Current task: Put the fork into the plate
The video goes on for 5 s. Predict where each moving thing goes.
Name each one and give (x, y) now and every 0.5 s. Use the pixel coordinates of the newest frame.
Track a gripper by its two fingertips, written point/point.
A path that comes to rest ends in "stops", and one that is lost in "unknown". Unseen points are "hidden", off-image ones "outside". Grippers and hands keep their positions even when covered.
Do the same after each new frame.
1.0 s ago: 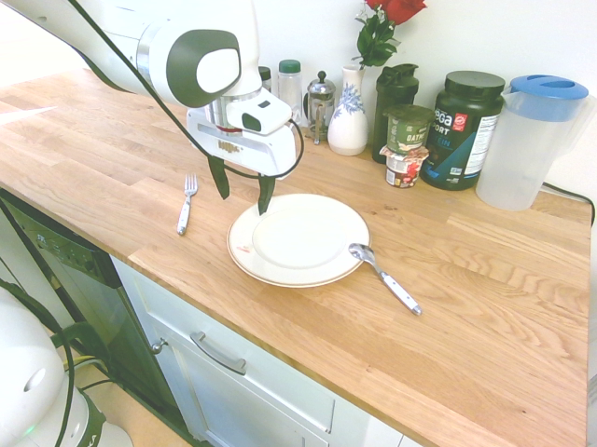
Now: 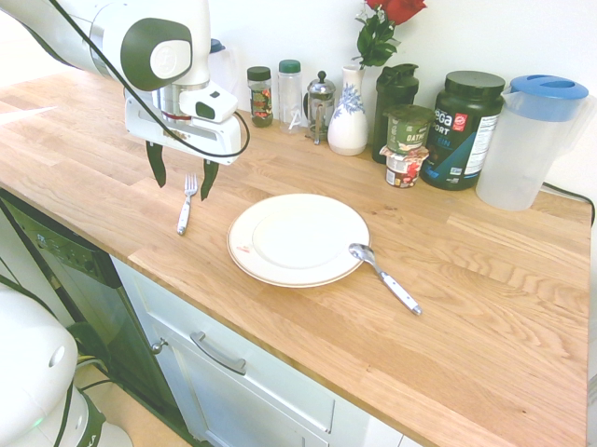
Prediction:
fork with white handle: (188, 203) (188, 203) (188, 203) (188, 203) (188, 203) (217, 196) (247, 188) (276, 183) (280, 199) (280, 209) (281, 215)
gripper: (207, 193)/(170, 181) (196, 212)/(158, 202) (196, 218)/(156, 213) (203, 219)/(164, 216) (194, 218)/(175, 217) (192, 217)/(186, 216) (233, 186)/(232, 186) (270, 195)/(269, 195) (275, 208)/(273, 208) (276, 217)/(275, 216) (278, 226)/(271, 225)

